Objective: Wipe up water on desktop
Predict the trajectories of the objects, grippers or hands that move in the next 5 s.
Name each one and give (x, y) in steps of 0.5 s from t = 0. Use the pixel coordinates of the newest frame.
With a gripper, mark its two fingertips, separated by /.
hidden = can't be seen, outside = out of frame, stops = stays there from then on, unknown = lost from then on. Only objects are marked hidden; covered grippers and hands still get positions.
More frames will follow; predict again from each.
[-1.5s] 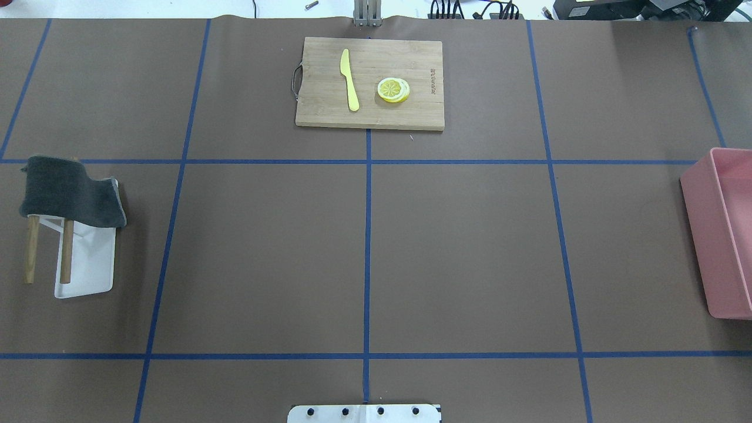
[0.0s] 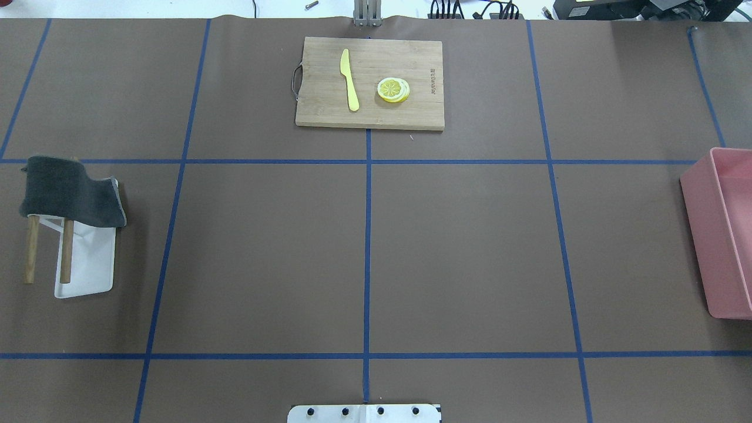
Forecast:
dark grey cloth: (71, 194) (71, 194) (71, 194) (71, 194) (71, 194) (71, 194) (71, 194) (70, 194) (66, 189) (59, 175) (51, 161)
robot's left gripper: outside outside outside outside outside outside outside/(38, 170) (10, 188)/(44, 179) (31, 184)/(32, 183) (22, 176)/(23, 176) (8, 147)/(9, 146)

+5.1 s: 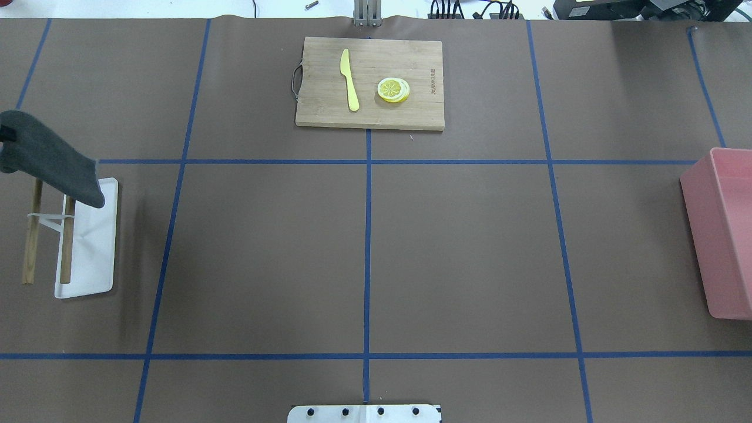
dark grey cloth: (49, 157) (126, 150) (202, 143) (277, 142) (346, 164) (396, 177) (402, 185) (399, 186) (407, 182) (487, 163) (617, 133)
robot's left gripper: (14, 136)/(15, 135) (75, 81)/(77, 80) (167, 88)/(168, 87) (255, 110)/(256, 109) (325, 133)/(326, 132) (384, 147)/(385, 146) (392, 153)/(393, 152) (391, 155)/(392, 153) (378, 151)/(390, 133) (314, 145)/(348, 99) (250, 138)/(289, 96)
robot's right gripper: outside (685, 115)/(720, 103) (579, 119)/(611, 99) (473, 150)/(505, 122) (414, 198)/(446, 167) (402, 213)/(435, 182) (401, 209)/(424, 190) (411, 200)/(411, 199) (419, 190)/(420, 190) (487, 139)/(488, 139) (630, 115)/(631, 114)

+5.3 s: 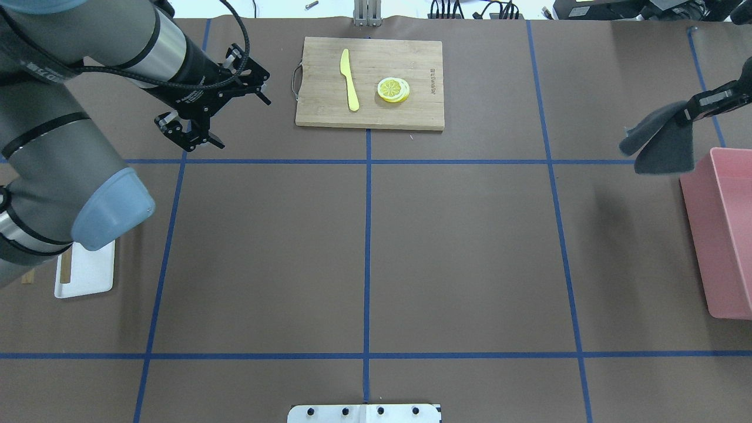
dark grey cloth: (662, 141) (618, 197) (574, 225) (517, 255) (482, 272) (483, 253) (520, 211) (570, 175) (562, 195) (532, 235) (520, 255)
robot's left gripper: (222, 140)/(264, 101) (180, 147)/(224, 113) (140, 142)/(185, 111) (67, 131)/(117, 105) outside/(43, 91) outside/(27, 89) outside/(27, 89) outside/(27, 88) outside/(25, 92) outside/(23, 98) outside/(20, 99)
robot's right gripper: (674, 123)/(675, 122) (626, 182)/(627, 181) (571, 213)/(572, 213) (502, 243)/(503, 243) (452, 266)/(453, 266) (457, 240)/(458, 239) (506, 191)/(506, 191) (564, 153)/(565, 153) (551, 178)/(551, 178) (511, 242)/(512, 242) (474, 309)/(475, 309)

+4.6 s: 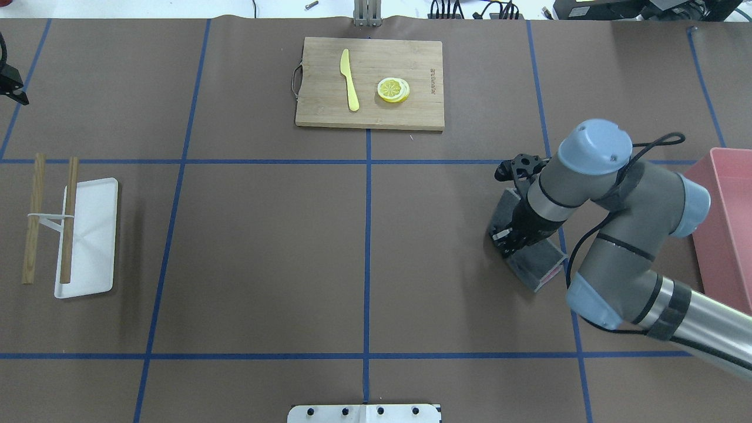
dark grey cloth: (528, 241) (519, 257) (510, 274) (534, 231) (548, 159) (633, 117) (737, 169) hidden (746, 232) stops
robot's left gripper: outside/(22, 99) outside/(20, 98) outside/(23, 95) outside/(25, 94) outside/(25, 94) outside/(26, 93) outside/(27, 91) outside/(26, 89) outside/(27, 90) outside outside
robot's right gripper: (504, 254)/(505, 254) (471, 313)/(472, 313) (484, 279)/(485, 279) (523, 212)/(524, 211) (553, 146)/(554, 146) (657, 97)/(658, 98) outside outside outside outside outside

